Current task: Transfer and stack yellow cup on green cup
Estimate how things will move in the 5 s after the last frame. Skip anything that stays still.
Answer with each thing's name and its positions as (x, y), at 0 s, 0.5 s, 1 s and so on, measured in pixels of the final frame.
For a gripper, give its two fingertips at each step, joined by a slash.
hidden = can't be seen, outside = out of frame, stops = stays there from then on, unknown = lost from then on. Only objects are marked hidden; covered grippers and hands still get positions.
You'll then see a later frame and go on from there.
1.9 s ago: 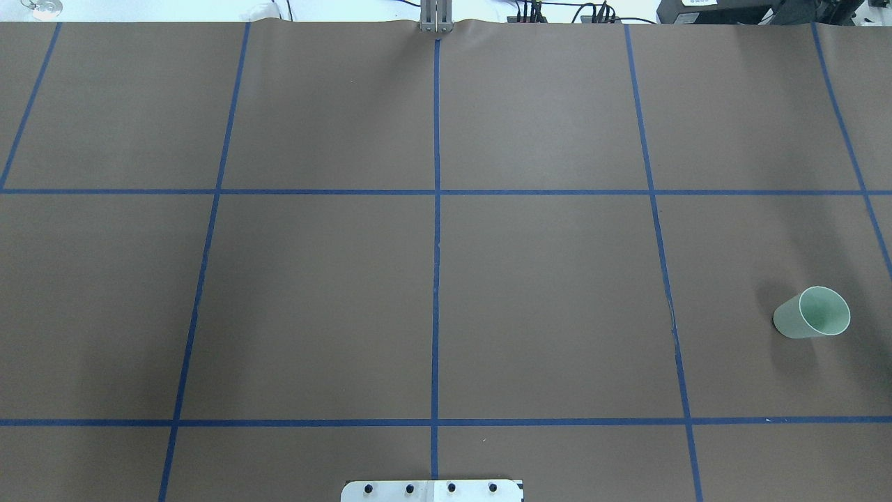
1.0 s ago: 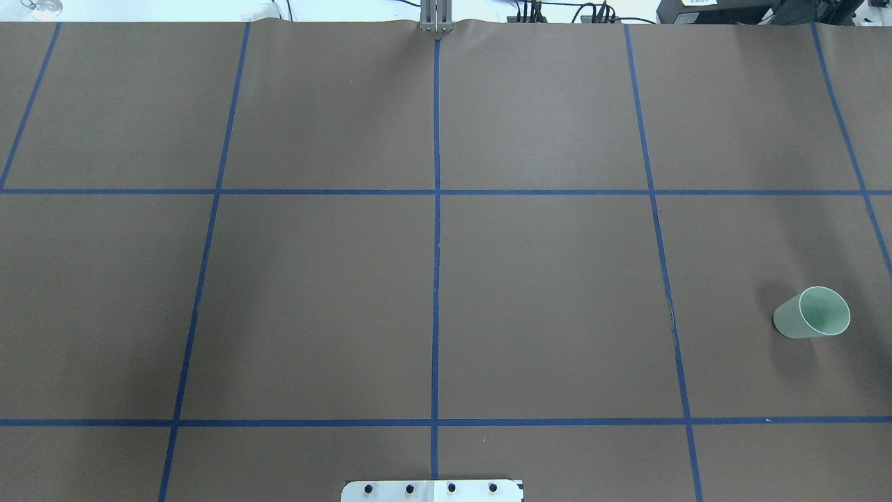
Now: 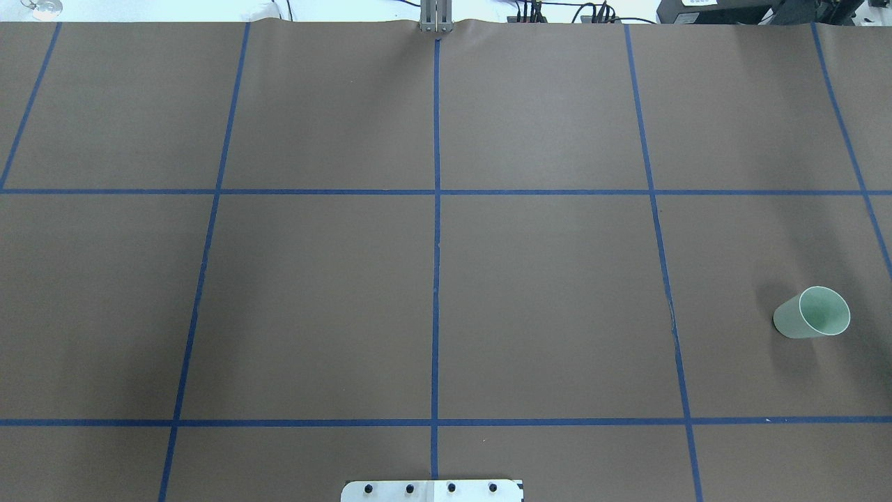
robot's right gripper: outside outside outside outside outside outside outside (874, 195)/outside (860, 200)/outside (854, 205)/outside (853, 206)/outside

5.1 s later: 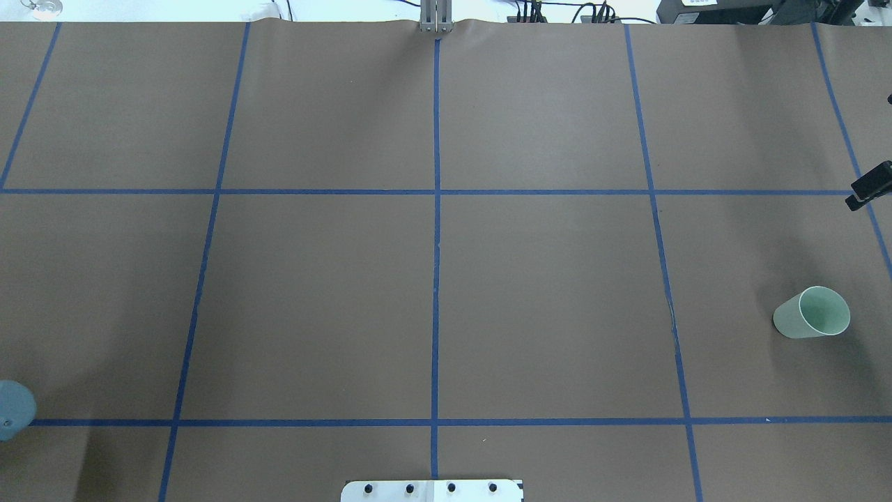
yellow cup: hidden hidden hidden hidden hidden hidden hidden (158, 172) (255, 151) (352, 135) (403, 151)
robot's left gripper: outside outside outside outside outside outside outside/(3, 249) (123, 202)/(163, 184) (256, 160)/(293, 153) (346, 145)/(383, 150) (401, 159)/(434, 180)
robot's right gripper: (852, 206)/outside (851, 209)/outside (850, 209)/outside (849, 207)/outside (848, 206)/outside (847, 207)/outside (847, 206)/outside (837, 199)/(883, 187) (795, 191)/(836, 177) (706, 165)/(749, 158) (582, 164)/(628, 157)

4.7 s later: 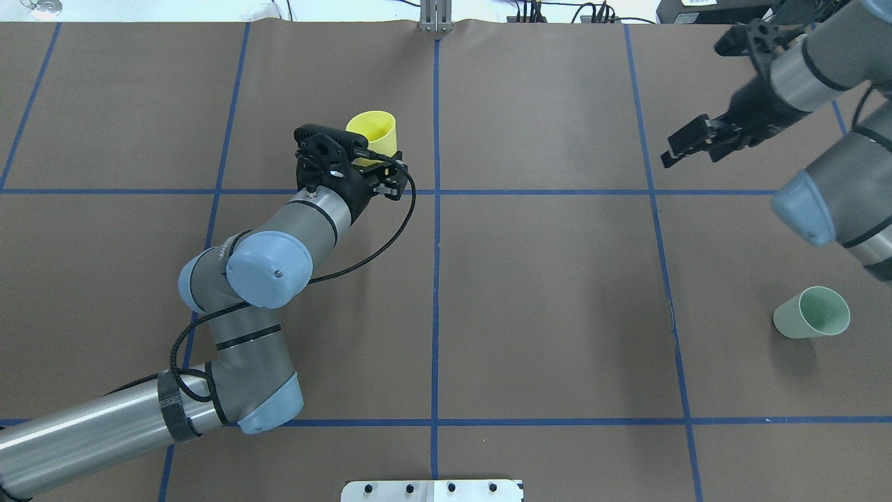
yellow cup: (374, 139) (423, 160) (437, 173) (448, 185) (456, 195) (459, 200) (462, 206) stops
robot's left gripper: (369, 149)/(406, 159) (424, 163)/(454, 188) (439, 175)/(465, 204) (447, 184)/(469, 217) (449, 189)/(471, 223) (452, 196)/(474, 229) (456, 199)/(477, 233) stops
robot's right gripper: (650, 163)/(694, 157) (553, 164)/(601, 157) (509, 152)/(560, 148) (494, 163)/(544, 158) (482, 174)/(533, 170) (477, 181)/(528, 178) (470, 180)/(522, 180) (469, 191)/(516, 190) (467, 199)/(512, 198) (472, 207)/(501, 207) (473, 207)/(497, 207)

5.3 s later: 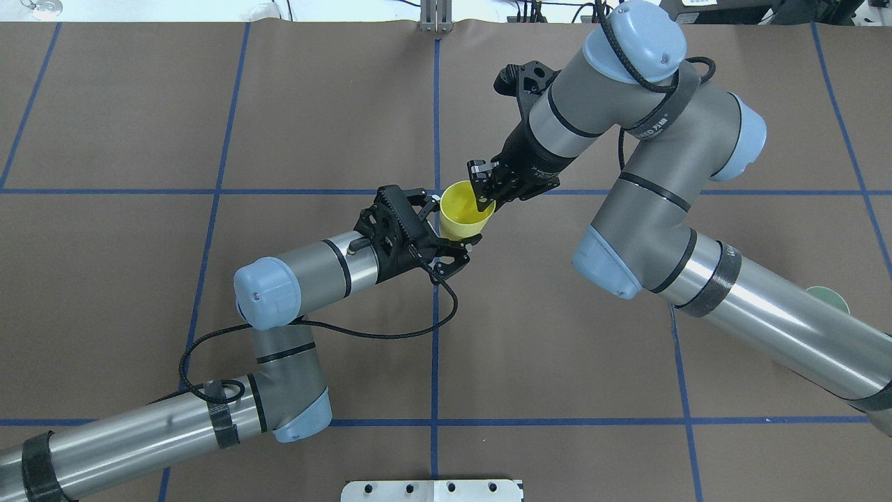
yellow cup: (466, 212) (473, 204) (532, 174) (679, 192) (814, 225) (849, 260) (846, 275) (845, 289) (828, 304) (822, 309) (822, 310)
robot's left gripper: (459, 203)/(481, 237) (455, 196)/(485, 244) (447, 191)/(479, 237) (421, 183)/(460, 221) (410, 183)/(451, 217) (410, 183)/(451, 216) (410, 183)/(451, 216) (409, 184)/(450, 217) (409, 185)/(450, 217) (405, 185)/(446, 217) (365, 157)/(408, 182)
robot's right gripper: (477, 207)/(490, 207) (484, 202)/(487, 202) (552, 169)/(555, 170) (714, 179)/(716, 179) (844, 222)/(847, 223) (886, 259)/(889, 259) (873, 272)/(875, 272) (872, 284)/(874, 284) (872, 291)/(877, 291) (851, 285)/outside (815, 243)/(868, 242)

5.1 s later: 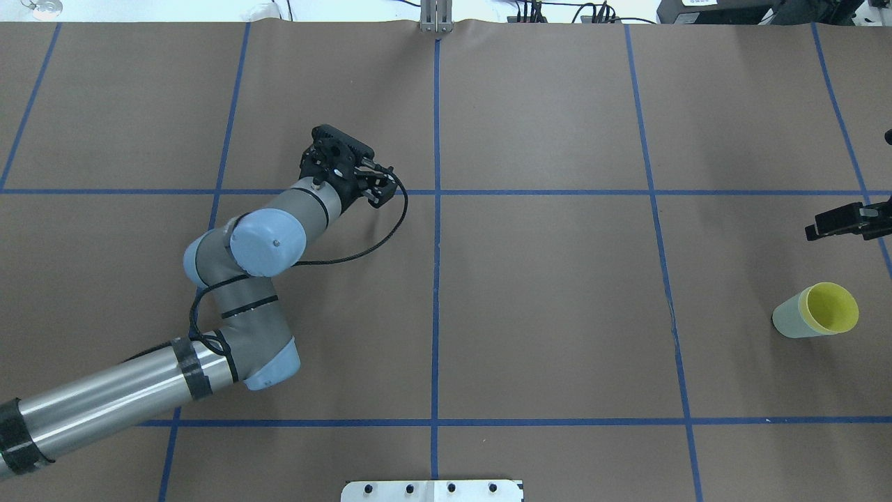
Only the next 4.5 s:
robot's left gripper: (346, 146)/(388, 170) (207, 119)/(252, 137) (88, 123)/(139, 145) outside/(46, 174) outside outside outside outside outside outside
robot's right gripper: (809, 234)/(862, 233) (793, 202)/(844, 202) (803, 190)/(855, 191) (823, 171)/(878, 169) (828, 160)/(884, 159) (832, 160)/(888, 160) (866, 169)/outside (872, 166)/outside stops

